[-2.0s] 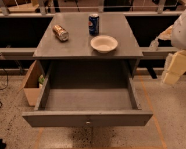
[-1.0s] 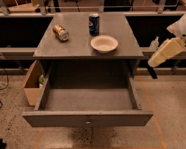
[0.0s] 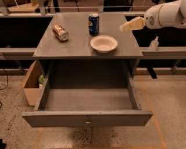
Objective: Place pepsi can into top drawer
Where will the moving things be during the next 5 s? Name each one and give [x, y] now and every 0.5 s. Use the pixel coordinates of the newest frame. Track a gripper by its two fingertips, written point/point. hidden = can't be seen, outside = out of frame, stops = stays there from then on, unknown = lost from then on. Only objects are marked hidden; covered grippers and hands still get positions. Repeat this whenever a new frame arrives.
blue pepsi can: [94, 25] [94, 25] [94, 25] [94, 25] [94, 25] [94, 25] [94, 25] [93, 25] [92, 24] [93, 22] [96, 19]
robot gripper: [121, 29]/[124, 26] [116, 29]/[119, 26] [104, 29]/[108, 26] [95, 30]/[99, 25] [90, 30]/[95, 24] [86, 27]/[92, 22] [83, 26]/[90, 20] [82, 23]/[89, 18] [84, 21]/[89, 17] [86, 19]/[91, 16] [89, 16]/[94, 12]

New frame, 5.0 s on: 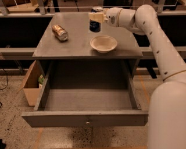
blue pepsi can: [96, 19] [95, 19] [93, 20] [92, 21] [88, 36] [81, 55] [77, 63] [77, 71] [76, 81] [74, 83] [71, 87]
robot gripper: [89, 16]/[94, 12] [89, 15]/[93, 11] [86, 17]/[91, 12] [84, 17]/[89, 11] [79, 32]/[84, 24] [72, 54]/[77, 44] [68, 61]/[73, 52] [68, 70]/[73, 60] [68, 81]/[72, 71] [66, 84]/[70, 75] [64, 88]/[68, 78]

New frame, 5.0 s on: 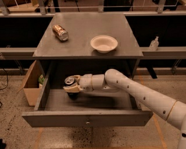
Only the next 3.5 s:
robot gripper: [64, 88]/[68, 78] [63, 89]/[67, 78] [62, 91]/[68, 77] [65, 95]/[75, 72] [71, 94]/[83, 69] [80, 87]/[89, 71] [91, 76]/[94, 71] [98, 61]/[100, 58]

